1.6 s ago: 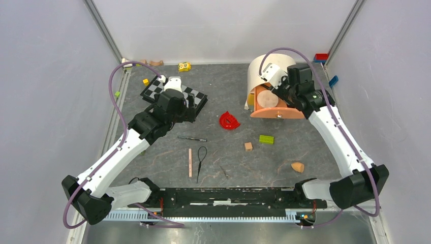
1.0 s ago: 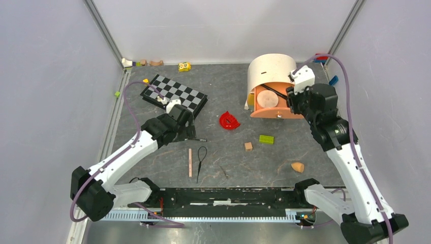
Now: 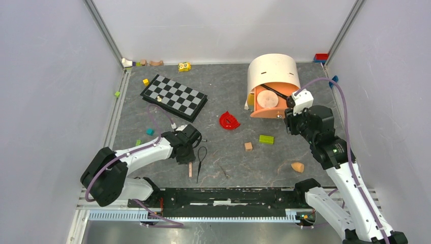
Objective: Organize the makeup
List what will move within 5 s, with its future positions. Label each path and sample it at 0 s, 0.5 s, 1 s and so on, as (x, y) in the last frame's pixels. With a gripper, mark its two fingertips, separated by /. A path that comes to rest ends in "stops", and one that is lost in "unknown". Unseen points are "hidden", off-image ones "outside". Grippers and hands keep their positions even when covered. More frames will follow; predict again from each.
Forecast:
pale pink makeup stick: (190, 162) (207, 147) (224, 132) (236, 126) (244, 123) (261, 102) hidden hidden hidden hidden hidden
robot's left gripper: (187, 162)/(192, 161) (190, 158)/(192, 158) (219, 122)/(220, 122) (239, 126)/(241, 126) (237, 125)/(244, 124) (205, 118)/(221, 115) (198, 121)/(215, 118) (199, 123)/(215, 120) (201, 128)/(217, 125) stops
robot's right gripper: (285, 118)/(293, 116) (278, 120)/(286, 117) (253, 127)/(258, 124) (236, 135)/(240, 132) (240, 131)/(240, 131) (269, 100)/(269, 100) (283, 96)/(283, 96) (287, 92)/(287, 92) (287, 93)/(287, 93) (285, 94)/(285, 94) (283, 94)/(286, 89)

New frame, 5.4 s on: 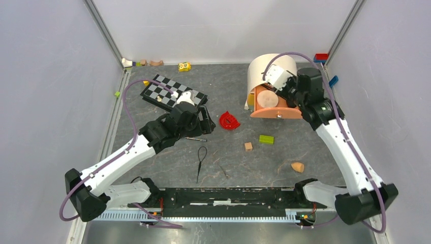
dark grey makeup pencil: (193, 139) (193, 139) (193, 139) (193, 139) (193, 139) (193, 139) (189, 141) (201, 128) (223, 121) (232, 118) (235, 117)
black hair loop tool: (201, 164) (201, 164) (201, 164) (201, 164) (201, 164) (201, 164) (192, 180) (190, 185) stops
robot's left gripper: (199, 128)/(215, 125) (192, 134)/(208, 130) (180, 145)/(193, 137) (185, 148)/(194, 138) (189, 143)/(197, 133) (191, 140)/(196, 136) (191, 140)/(191, 140) (200, 123)/(200, 123) (226, 122)/(226, 122) (235, 120)/(235, 120) (237, 120)/(237, 120)
robot's right gripper: (289, 87)/(293, 82) (298, 97)/(309, 90) (299, 104)/(312, 99) (297, 111)/(311, 108) (295, 115)/(309, 112) (296, 116)/(310, 113) (295, 117)/(310, 114) (274, 116)/(287, 110) (256, 121)/(266, 114) (234, 133)/(243, 126) (235, 129)/(239, 127)

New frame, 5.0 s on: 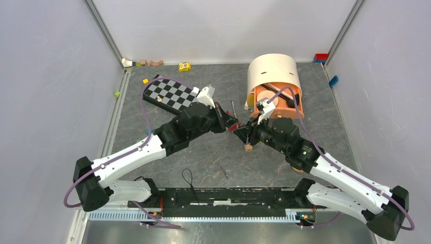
dark grey makeup pencil: (235, 117) (239, 114) (252, 97) hidden (278, 90) stops
robot's left gripper: (237, 120)/(237, 120) (234, 122)/(241, 121) (211, 113)/(227, 113) (180, 111)/(198, 110) (175, 121)/(193, 122) (173, 118)/(191, 119) (173, 118)/(191, 119) (173, 117)/(191, 118) (172, 117)/(191, 118) (176, 115)/(193, 116) (190, 132)/(206, 131)
robot's right gripper: (235, 130)/(239, 127) (238, 127)/(238, 127) (269, 100)/(269, 100) (294, 86)/(294, 86) (290, 96)/(290, 96) (291, 100)/(291, 100) (289, 97)/(290, 96) (288, 97)/(291, 93) (292, 91)/(297, 85) (304, 88)/(316, 83) (305, 106)/(318, 106)

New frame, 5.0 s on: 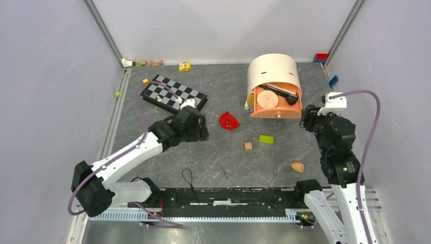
small thin hairpin: (224, 172) (224, 172) (224, 172) (224, 172) hidden hidden (223, 129) stops
robot's left gripper: (192, 136)/(208, 134) (206, 163)/(220, 161) (215, 171)/(229, 169) (220, 173)/(230, 172) (223, 173)/(223, 173) (224, 160)/(224, 160) (222, 130)/(222, 130) (221, 125)/(221, 125) (220, 123)/(220, 123) (224, 123)/(224, 123) (225, 123)/(225, 123)
robot's right gripper: (304, 109)/(317, 109) (301, 123)/(314, 124) (301, 125)/(315, 126) (303, 126)/(316, 127) (303, 126)/(317, 127) (284, 123)/(296, 121) (270, 124)/(278, 119) (245, 127)/(252, 120) (223, 136)/(229, 129) (222, 129)/(228, 125) (223, 129)/(226, 126)

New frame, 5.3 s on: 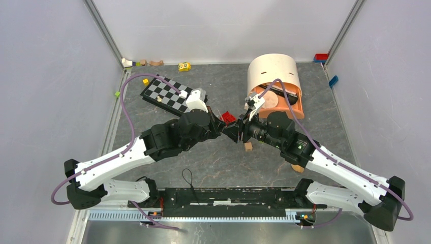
small thin hairpin: (224, 125) hidden hidden hidden hidden hidden hidden hidden hidden (281, 98) (281, 98)
robot's left gripper: (225, 123)/(225, 123) (226, 123)/(226, 123) (213, 124)/(233, 121) (183, 114)/(202, 107) (175, 115)/(194, 108) (174, 117)/(193, 110) (175, 119)/(194, 112) (175, 119)/(194, 113) (176, 120)/(194, 114) (175, 127)/(194, 121) (174, 143)/(192, 137)
robot's right gripper: (222, 129)/(228, 124) (225, 127)/(226, 126) (234, 123)/(234, 123) (271, 94)/(271, 93) (284, 94)/(285, 93) (285, 95)/(285, 94) (284, 97)/(285, 95) (283, 98)/(286, 92) (290, 90)/(297, 83) (304, 105)/(316, 103) (303, 125)/(319, 128)

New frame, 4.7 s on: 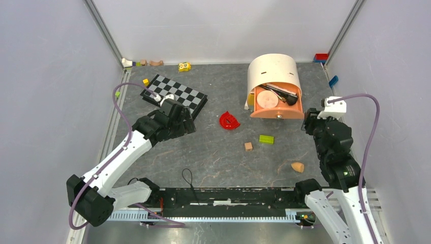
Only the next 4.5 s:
orange teardrop makeup sponge: (298, 166) (298, 166) (298, 166) (296, 166) (294, 165) (294, 166) (296, 167) (294, 164) (293, 163) (297, 155)
robot's left gripper: (175, 134)/(194, 128) (175, 143)/(193, 137) (175, 143)/(193, 138) (176, 144)/(194, 138) stops
robot's right gripper: (307, 112)/(319, 112) (300, 133)/(318, 138) (296, 151)/(313, 159) (288, 157)/(305, 166) (291, 157)/(298, 161) (291, 154)/(298, 158) (291, 155)/(309, 164) (292, 157)/(301, 163) (294, 158)/(297, 159) (298, 150)/(299, 151)

